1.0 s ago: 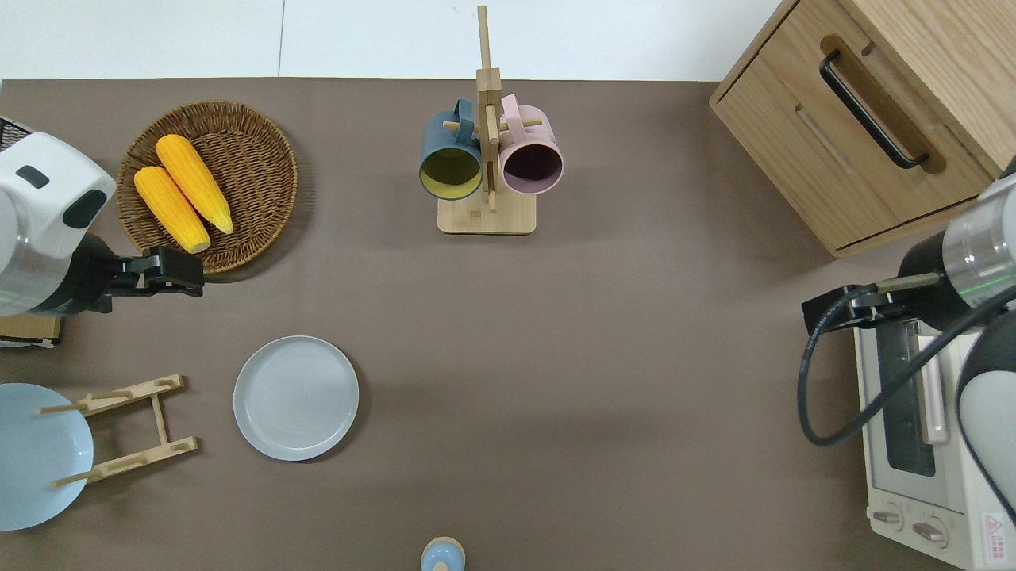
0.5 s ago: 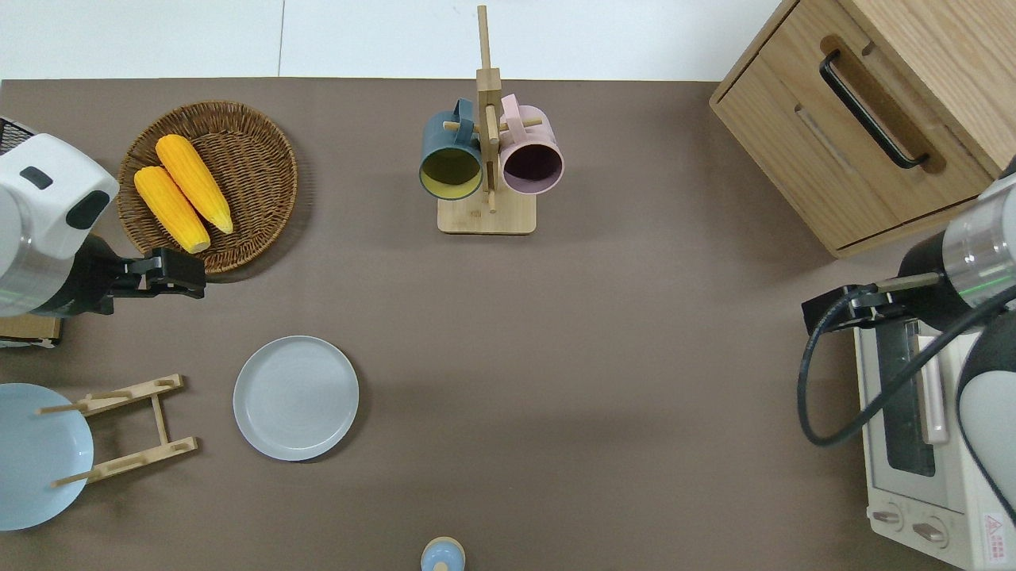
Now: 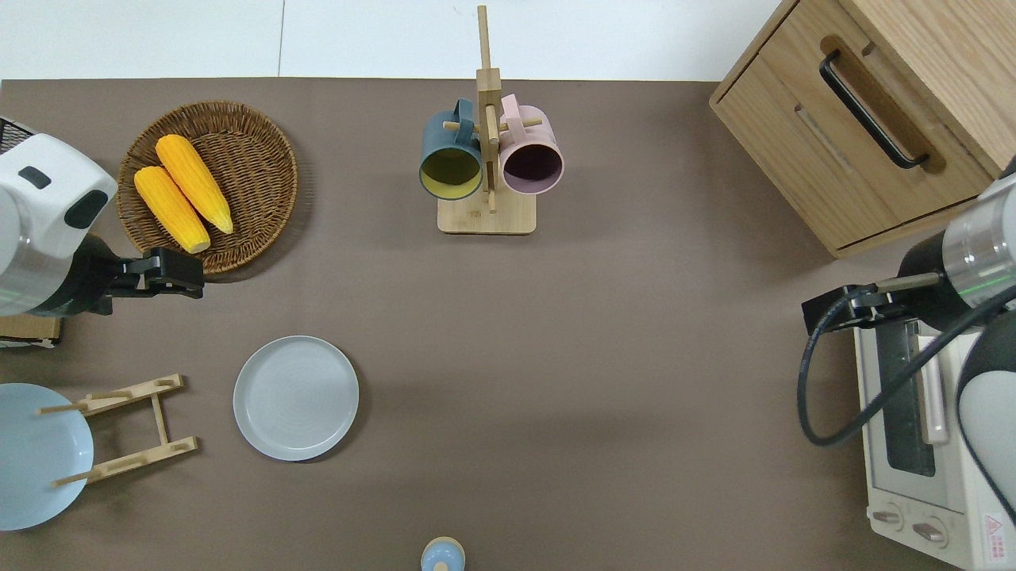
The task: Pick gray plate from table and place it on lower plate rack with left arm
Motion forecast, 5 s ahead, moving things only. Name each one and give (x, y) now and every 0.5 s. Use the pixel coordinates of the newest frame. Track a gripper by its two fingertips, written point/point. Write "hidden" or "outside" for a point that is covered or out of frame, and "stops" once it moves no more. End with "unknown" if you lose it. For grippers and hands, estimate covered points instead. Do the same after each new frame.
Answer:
gray plate: (295, 398) (295, 398) (295, 398) (295, 398) (295, 398) (295, 398) (295, 398) (295, 397) (294, 392) (273, 388) (221, 392)
left gripper: (203, 266)/(203, 292) (213, 274)/(212, 299) (221, 293)/(220, 316) (225, 346)/(225, 366) (244, 371)/(245, 389) (259, 396)/(261, 412) (267, 398)/(268, 412) (261, 397)/(261, 408) (256, 390)/(257, 401) (224, 381)/(226, 393) (171, 373)/(173, 385)

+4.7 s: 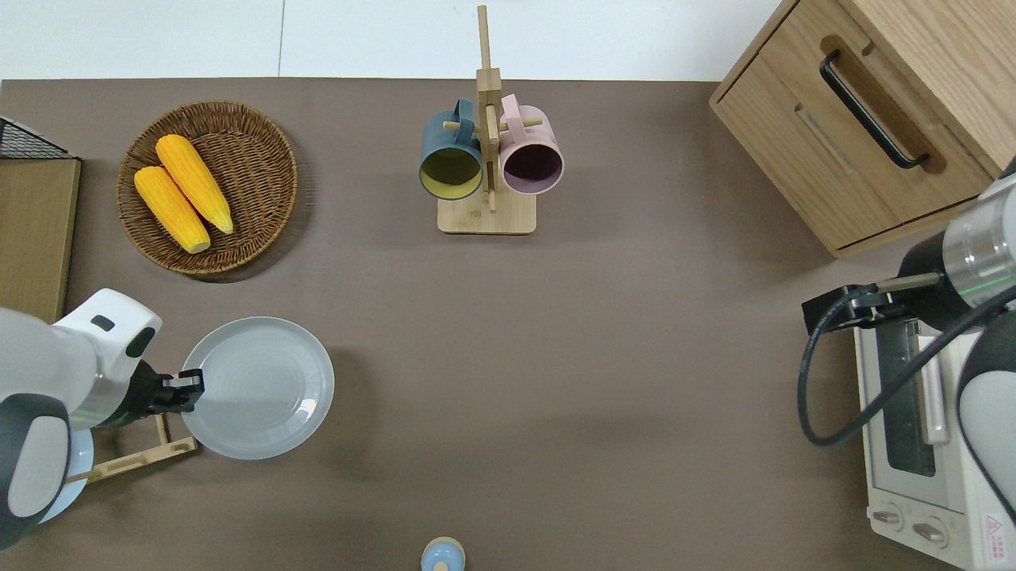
gray plate: (257, 387) (190, 397) (123, 406) (61, 416) (71, 417) hidden hidden hidden (113, 427) stops
left gripper: (202, 376)/(203, 389) (145, 371)/(147, 383) (88, 366)/(92, 377) (37, 362)/(42, 371) (77, 363)/(81, 370) (121, 369)/(125, 377) (136, 372)/(139, 381) (135, 369)/(135, 380) (134, 366)/(131, 379) (143, 349)/(142, 366) (157, 328)/(157, 349)

